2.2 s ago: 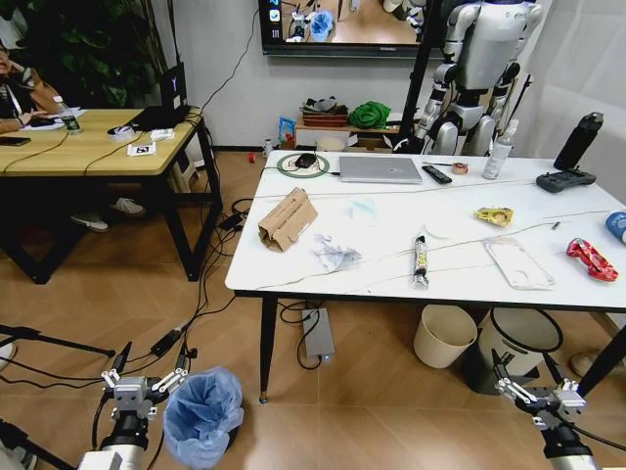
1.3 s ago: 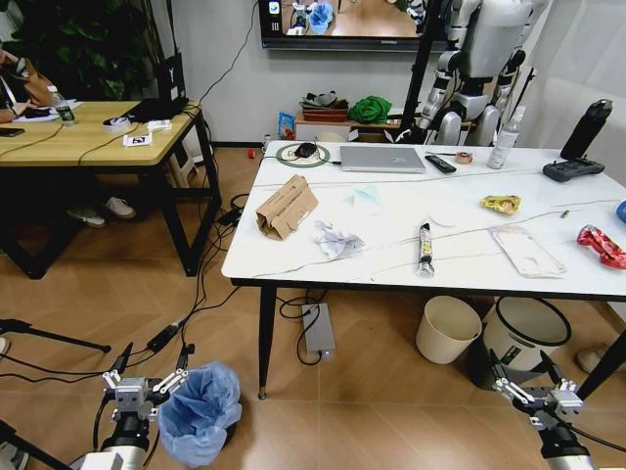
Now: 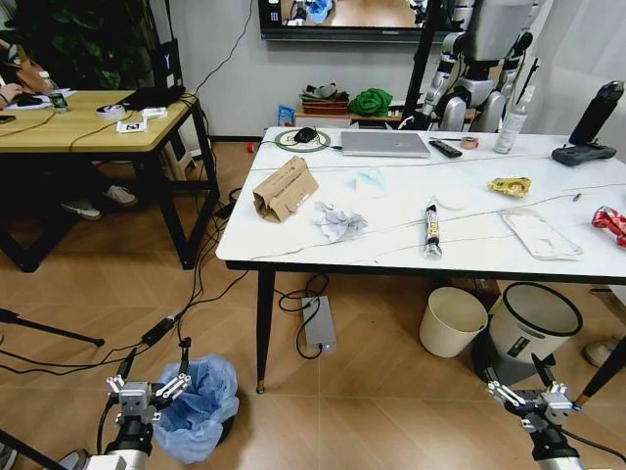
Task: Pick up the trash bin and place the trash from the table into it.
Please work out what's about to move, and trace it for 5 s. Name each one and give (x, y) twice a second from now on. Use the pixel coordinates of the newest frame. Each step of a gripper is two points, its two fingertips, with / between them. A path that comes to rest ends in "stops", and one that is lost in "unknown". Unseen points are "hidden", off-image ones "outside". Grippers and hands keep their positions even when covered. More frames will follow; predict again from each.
trash bin with blue liner: (197, 408) (196, 406) (194, 403) (192, 401) (188, 399) (185, 396) (183, 394) (180, 390) (177, 388) (174, 385) (172, 382)
long black snack wrapper: (431, 230) (435, 223) (438, 215) (441, 208) (445, 198) (448, 190) (452, 182) (456, 171) (460, 161) (464, 150) (468, 141)
crumpled white paper: (339, 221) (340, 214) (342, 206) (343, 198) (344, 188) (345, 179) (346, 170) (348, 160) (349, 149) (350, 137) (351, 128)
robot's left gripper: (138, 351)/(184, 351) (138, 353)/(185, 352) (137, 353)/(184, 353) (138, 356)/(184, 356) (135, 359)/(181, 359) (135, 363)/(181, 363) (133, 365)/(180, 365) (127, 371)/(174, 369) (124, 379)/(172, 377) (126, 376)/(174, 375) (126, 370)/(174, 368)
robot's right gripper: (531, 357)/(488, 358) (527, 358)/(485, 359) (526, 357)/(484, 358) (526, 356)/(484, 357) (523, 356)/(481, 357) (515, 356)/(473, 357) (512, 355)/(471, 357) (503, 347)/(463, 350) (485, 337)/(448, 342) (497, 343)/(457, 347) (502, 348)/(460, 352)

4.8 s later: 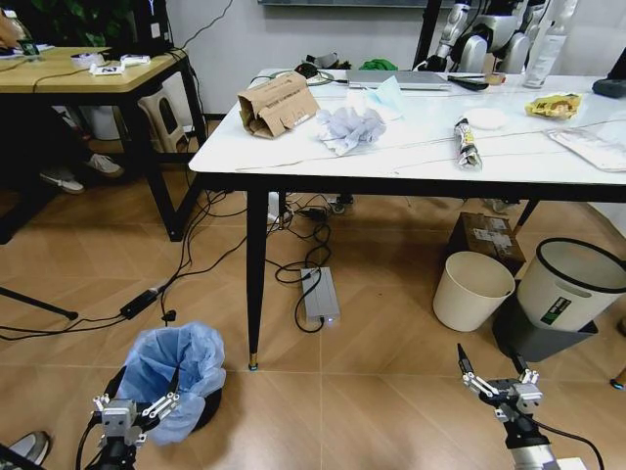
trash bin with blue liner: (172, 383) (171, 381) (170, 380) (170, 380) (170, 380) (182, 384) (194, 388) (208, 392) (234, 396) (259, 401) (278, 404)
robot's left gripper: (127, 370)/(175, 369) (120, 372)/(168, 370) (108, 370)/(149, 358) (110, 382)/(147, 368) (113, 385)/(144, 371) (127, 381)/(138, 376) (139, 380)/(139, 380) (164, 370)/(165, 370) (180, 368)/(180, 368) (212, 381)/(212, 381) (232, 387)/(232, 387)
robot's right gripper: (504, 346)/(463, 349) (497, 348)/(456, 352) (487, 350)/(447, 351) (482, 361)/(443, 362) (484, 362)/(443, 363) (487, 361)/(445, 362) (486, 360)/(445, 362) (485, 358)/(444, 361) (487, 359)/(446, 361) (487, 361)/(446, 364) (491, 366)/(450, 368)

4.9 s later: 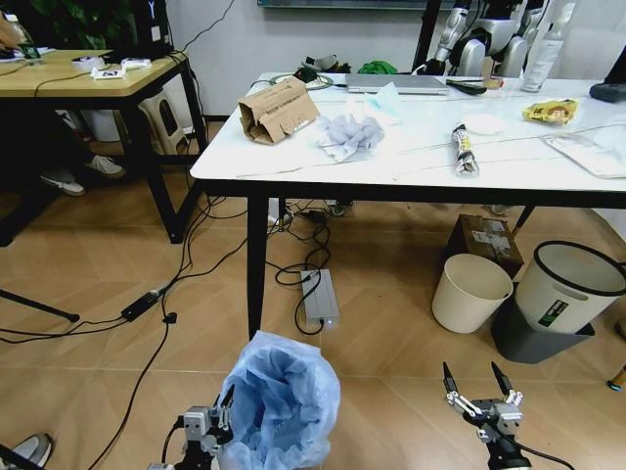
long black snack wrapper: (464, 150) (459, 161) (455, 171) (451, 182) (447, 192) (443, 199) (440, 207) (437, 216) (434, 224) (430, 232) (428, 239)
crumpled white paper: (349, 137) (348, 149) (347, 161) (346, 172) (345, 182) (343, 191) (342, 199) (341, 208) (340, 216) (338, 224) (337, 231)

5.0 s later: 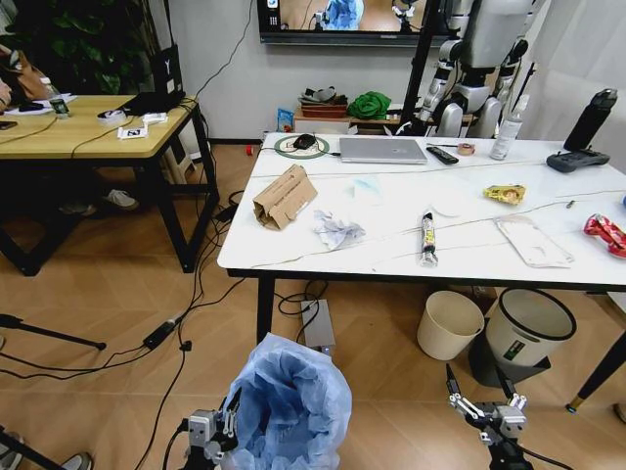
long black snack wrapper: (428, 239) (425, 246) (423, 252) (420, 258) (418, 264) (417, 270) (417, 276) stops
crumpled white paper: (337, 231) (337, 238) (336, 244) (335, 250) (334, 256) (334, 261) (336, 266) stops
robot's right gripper: (494, 369)/(452, 370) (493, 370)/(451, 371) (493, 369)/(451, 370) (493, 370)/(451, 371) (493, 370)/(451, 371) (493, 370)/(451, 371) (493, 371)/(451, 371) (493, 370)/(451, 371) (493, 370)/(451, 371) (495, 371)/(452, 372) (532, 321)/(486, 320)

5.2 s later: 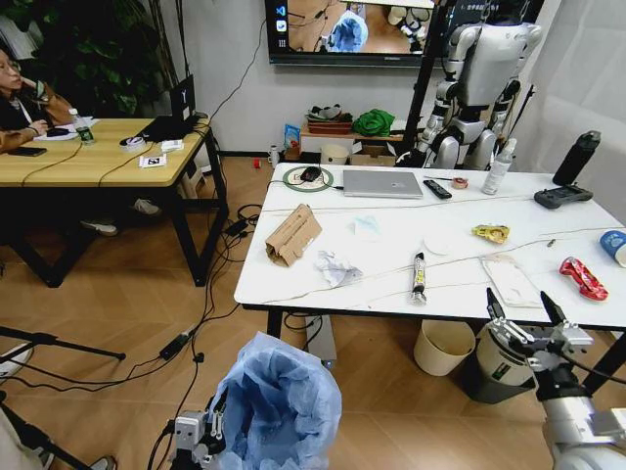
trash bin with blue liner: (277, 407) (265, 402) (264, 397) (270, 397) (271, 399) (273, 398) (288, 395) stops
long black snack wrapper: (419, 278) (419, 278) (419, 278) (418, 278) (416, 278) (413, 270) (418, 238) (323, 278) (288, 304) (274, 321) (260, 338)
robot's left gripper: (224, 391)/(224, 391) (213, 388)/(213, 388) (206, 381)/(206, 381) (216, 386)/(216, 386) (217, 388)/(218, 388) (217, 386)/(217, 386) (231, 386)/(231, 386) (240, 379)/(240, 379) (237, 379)/(237, 379) stops
robot's right gripper: (539, 295)/(493, 294) (487, 271)/(450, 266) (435, 281)/(401, 280) (429, 281)/(400, 281) (423, 283)/(410, 283) (418, 285)/(418, 285) (439, 263)/(438, 263) (343, 288)/(343, 288) (283, 342)/(283, 343) (277, 359)/(277, 359) (279, 360)/(279, 360)

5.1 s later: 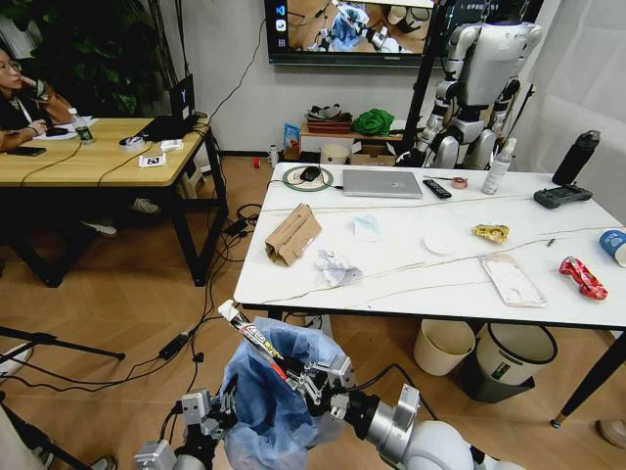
trash bin with blue liner: (285, 394) (285, 394) (284, 395) (281, 398) (277, 395) stops
long black snack wrapper: (257, 342) (264, 355) (290, 409) (287, 414) (282, 410) stops
crumpled white paper: (338, 268) (338, 268) (338, 268) (338, 268) (338, 268) (338, 268) (338, 268) (338, 268) (335, 267) (302, 283) (259, 305)
robot's left gripper: (234, 378)/(234, 378) (233, 378)/(233, 378) (233, 378)/(233, 378) (229, 382)/(229, 381) (225, 379)/(225, 379) (223, 379)/(223, 379) stops
robot's right gripper: (279, 360)/(279, 360) (281, 359)/(279, 361) (291, 349)/(274, 368) (361, 254)/(328, 266) (360, 247)/(330, 260) (365, 254)/(337, 268) (361, 255)/(335, 270) (357, 257)/(339, 266) (350, 267)/(347, 269) (349, 266)/(349, 266) (274, 316)/(274, 316)

